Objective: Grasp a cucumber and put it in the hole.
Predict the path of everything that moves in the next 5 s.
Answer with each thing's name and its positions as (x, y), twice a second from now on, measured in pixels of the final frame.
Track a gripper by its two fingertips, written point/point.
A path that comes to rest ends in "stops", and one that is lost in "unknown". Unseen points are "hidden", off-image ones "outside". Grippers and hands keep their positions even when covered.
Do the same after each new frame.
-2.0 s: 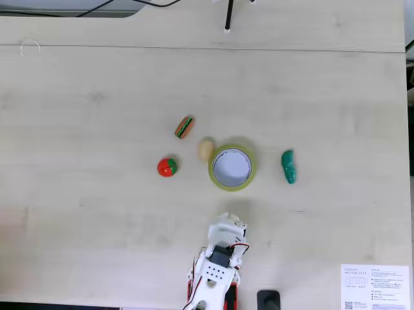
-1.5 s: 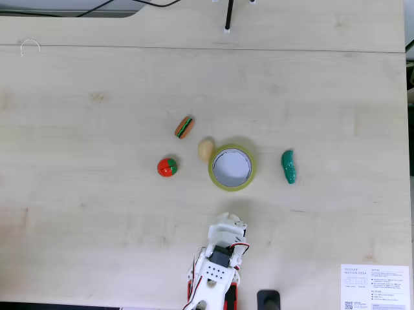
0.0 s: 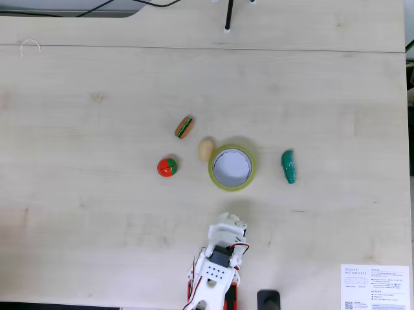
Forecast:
gripper: (232, 218)/(232, 218) (232, 218)/(232, 218) (237, 205)/(237, 205) (253, 173)/(256, 174) (290, 137)/(294, 138) (287, 166)/(288, 166) (275, 176)/(290, 176) (269, 169)/(297, 166) (272, 169)/(301, 167) (278, 170)/(302, 171) (274, 176)/(290, 178)

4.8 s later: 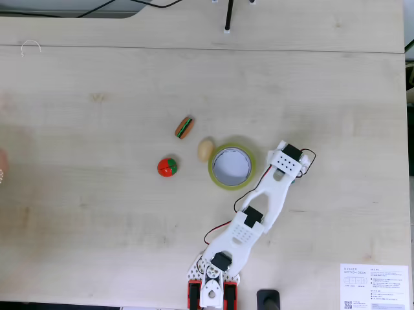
green toy cucumber: (289, 167) (285, 167) hidden hidden (304, 128) (266, 129) (225, 145) (226, 159) (230, 166) stops
gripper: (276, 174)/(294, 175) (274, 176)/(284, 177) (274, 176)/(280, 176) (283, 162)/(289, 162) (300, 136)/(307, 137) (257, 133)/(265, 133) (222, 154)/(229, 153) (221, 163)/(228, 162) (222, 160)/(255, 155) (221, 170)/(255, 165) (219, 183)/(222, 182)

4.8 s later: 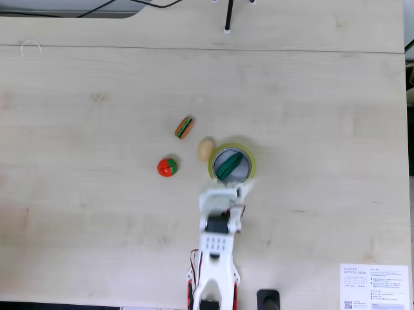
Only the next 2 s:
gripper: (220, 177)/(244, 174) (218, 190)/(218, 190) (224, 202)/(224, 202) (223, 214)/(226, 214) (223, 215)/(223, 215)

